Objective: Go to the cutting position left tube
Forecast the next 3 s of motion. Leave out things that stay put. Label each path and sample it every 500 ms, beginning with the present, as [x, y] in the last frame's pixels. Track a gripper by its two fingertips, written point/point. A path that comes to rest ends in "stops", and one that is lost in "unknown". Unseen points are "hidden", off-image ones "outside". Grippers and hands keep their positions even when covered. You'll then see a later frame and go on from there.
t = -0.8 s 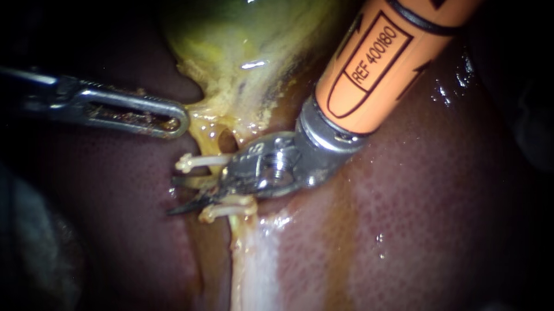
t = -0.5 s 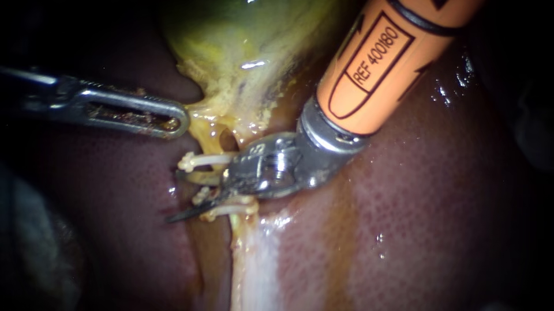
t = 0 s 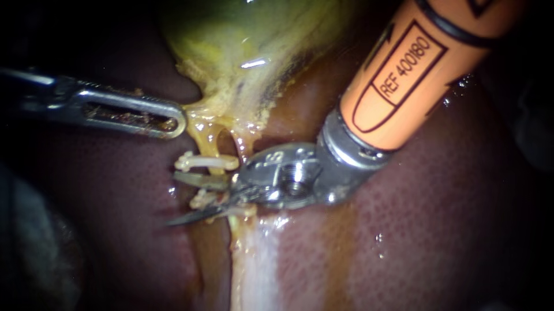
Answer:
yellowish tube with white clips: [217, 175] [218, 175] [218, 175] [218, 175] [217, 176] [212, 177] [206, 178]
right gripper: [173, 175]/[165, 225] [197, 169]/[186, 217] [220, 164]/[206, 210] [226, 164]/[206, 205] [208, 170]/[185, 210] [180, 173]/[164, 213] [156, 175]/[148, 214]

